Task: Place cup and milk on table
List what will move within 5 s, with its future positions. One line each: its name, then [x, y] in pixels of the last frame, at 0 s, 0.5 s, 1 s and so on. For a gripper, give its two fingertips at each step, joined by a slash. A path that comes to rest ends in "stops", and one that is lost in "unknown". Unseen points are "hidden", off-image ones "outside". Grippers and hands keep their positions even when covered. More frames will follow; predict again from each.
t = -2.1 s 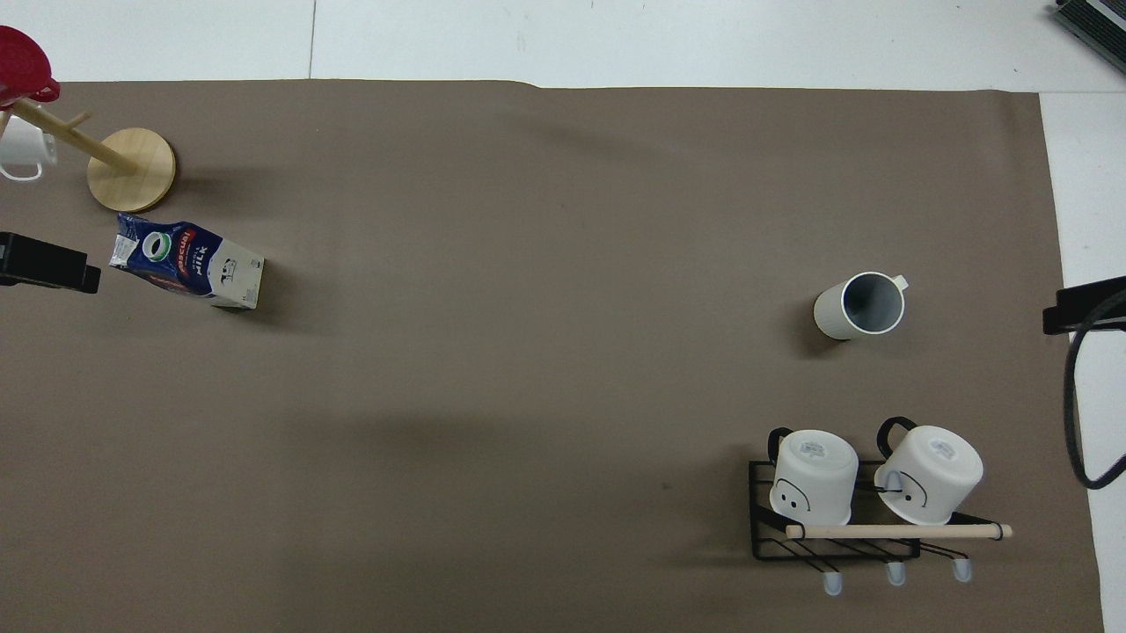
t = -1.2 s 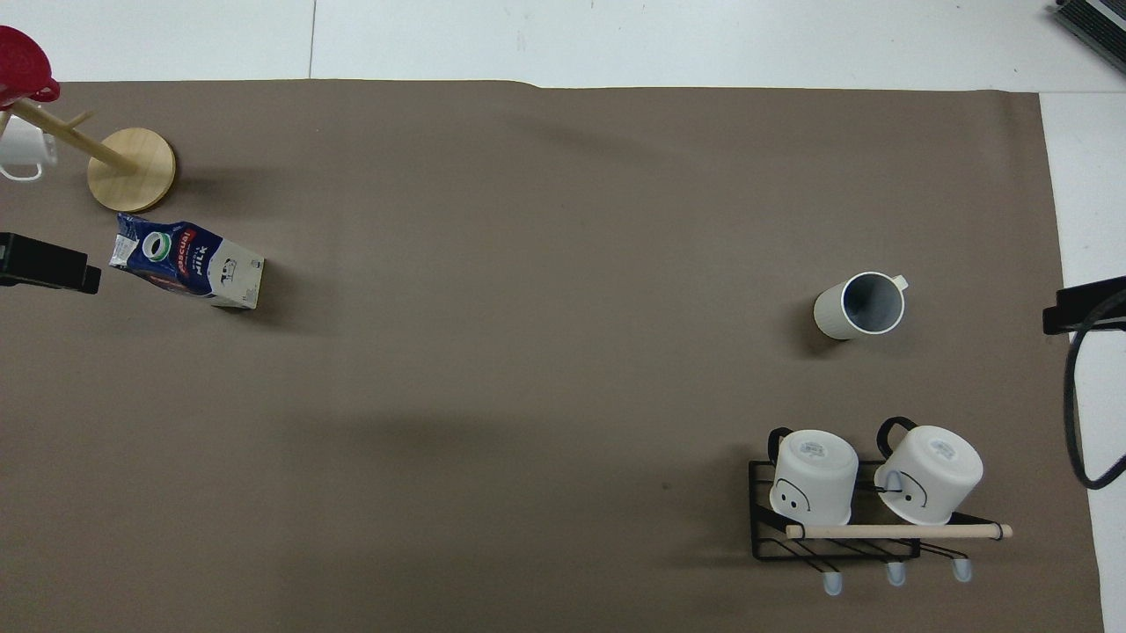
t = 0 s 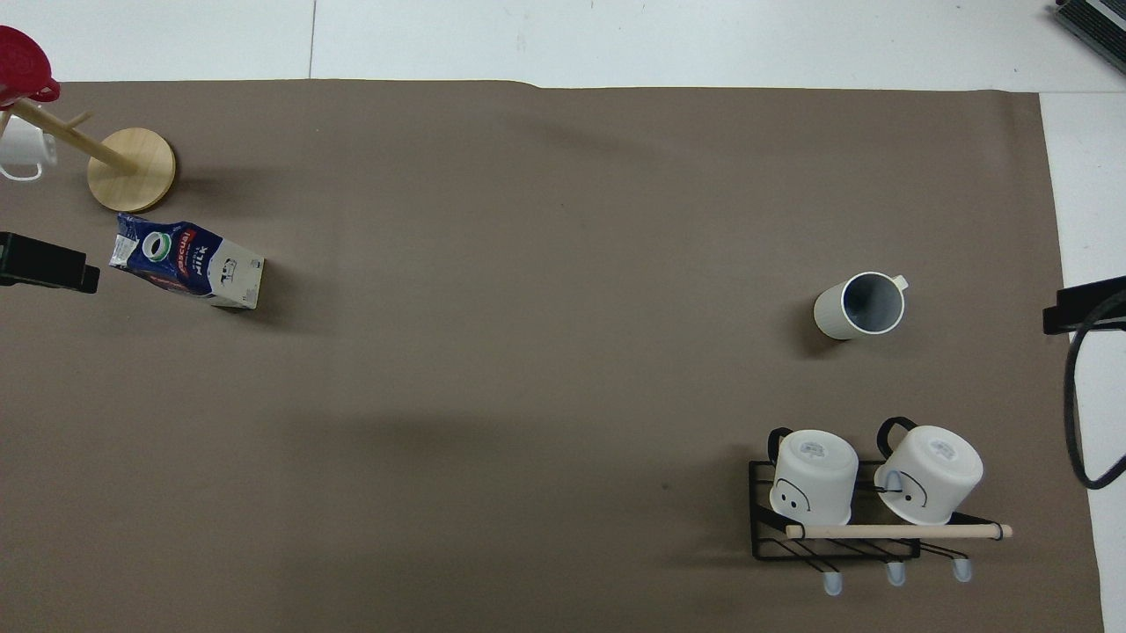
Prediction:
white cup with grey interior: [860, 306] [860, 306] [860, 306] [860, 306] [860, 306] [860, 306] [860, 306] [859, 306] [855, 303] [837, 290] [742, 288]
robot's left gripper: [78, 277]/outside [80, 271]/outside [77, 258]/outside [77, 258]/outside [77, 258]/outside [77, 256]/outside [75, 248]/outside [74, 245]/outside [76, 246]/outside [83, 247]/outside [86, 250]/outside
robot's right gripper: outside/[1056, 320] outside/[1056, 320] outside/[1053, 320] [1094, 312]/[992, 306] [957, 296]/[876, 292] [901, 288]/[831, 285] [872, 305]/[806, 301] [854, 306]/[807, 304] [830, 302]/[827, 302] [827, 279]/[824, 279] [722, 278]/[719, 278]

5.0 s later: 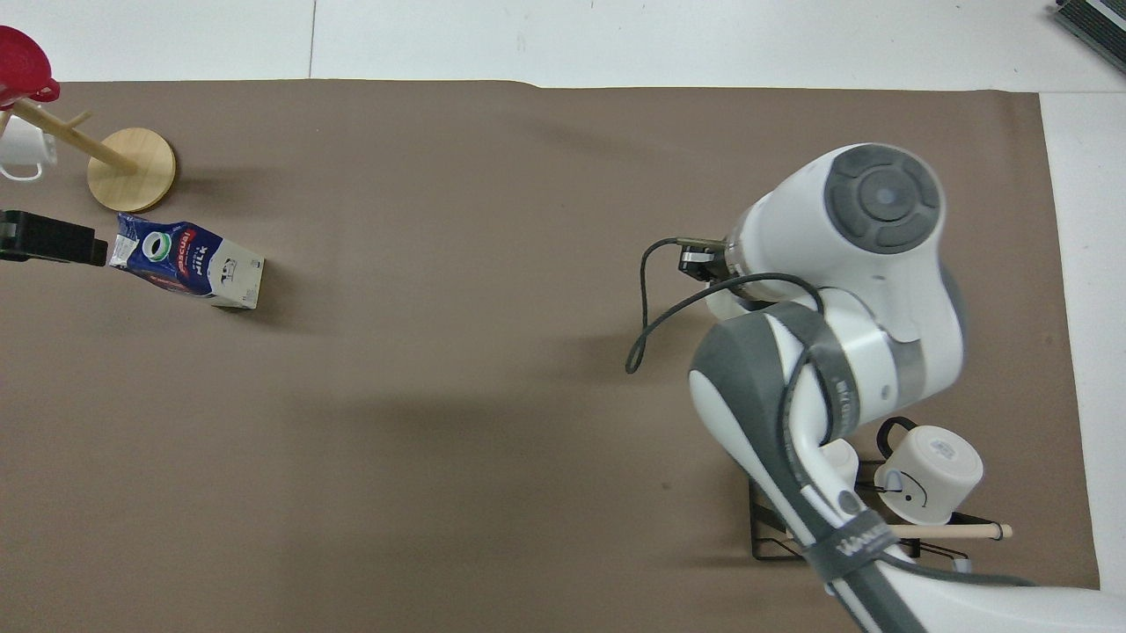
white cup with grey interior: [742, 288] hidden hidden hidden hidden hidden hidden [595, 316] stops
blue and white milk carton: [188, 262] [188, 262] [188, 262] [188, 262] [188, 262] [188, 262] [188, 262] [193, 258] [254, 245] [396, 265] [477, 280]
robot's left gripper: [86, 250]/outside [87, 250]/outside [81, 235]/outside [107, 206]/[11, 202] [144, 199]/[57, 195] [185, 234]/[108, 231] [192, 251]/[117, 248] [168, 248]/[134, 244] [243, 230]/[212, 228] [390, 256]/[360, 255] [473, 270]/[444, 270]
robot's right gripper: [724, 278]/[721, 277] [619, 300]/[617, 299] [570, 302]/[568, 301] [568, 306]/[565, 305] [571, 313]/[569, 312] [569, 315]/[566, 315] [595, 321]/[545, 318] [679, 303]/[605, 292] [810, 312]/[727, 301] [969, 309]/[876, 298] [1081, 309]/[977, 292]

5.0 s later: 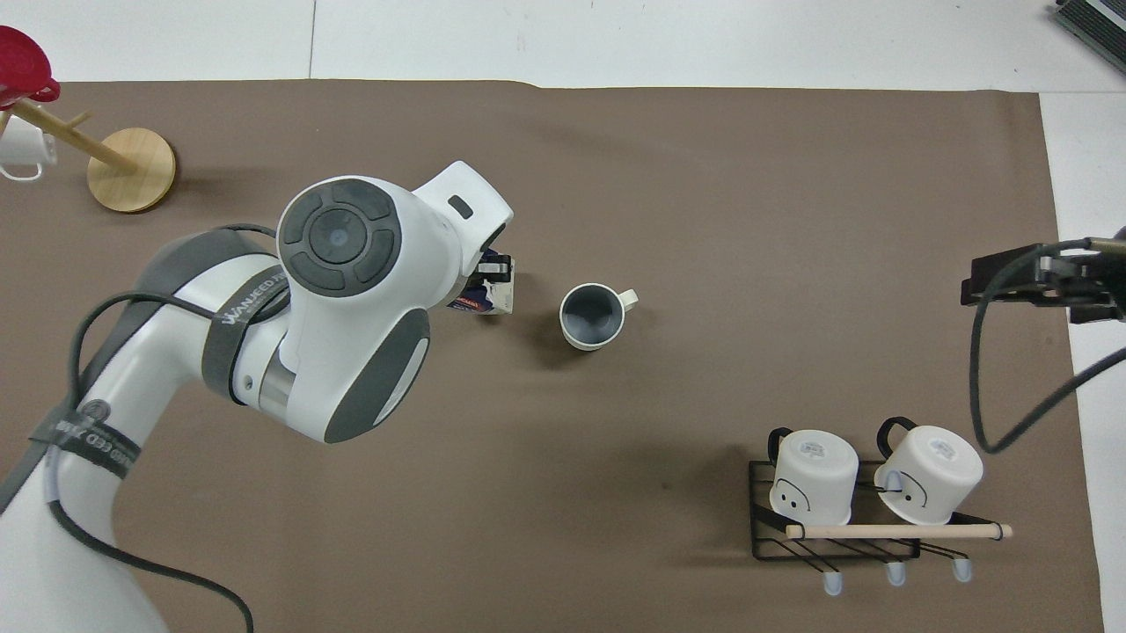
blue and white milk carton: [477, 280] [497, 297] stops
robot's left gripper: [472, 269]/[443, 269] [506, 294]/[478, 293] [515, 296]/[453, 294] [512, 279]/[437, 278] [392, 272]/[302, 274] [216, 243]/[116, 240] [83, 250]/outside [81, 246]/outside [83, 254]/outside stops
robot's right gripper: [1079, 308]/[976, 292] outside/[1043, 307] outside/[1032, 317] outside/[1035, 327] outside/[1045, 327] stops

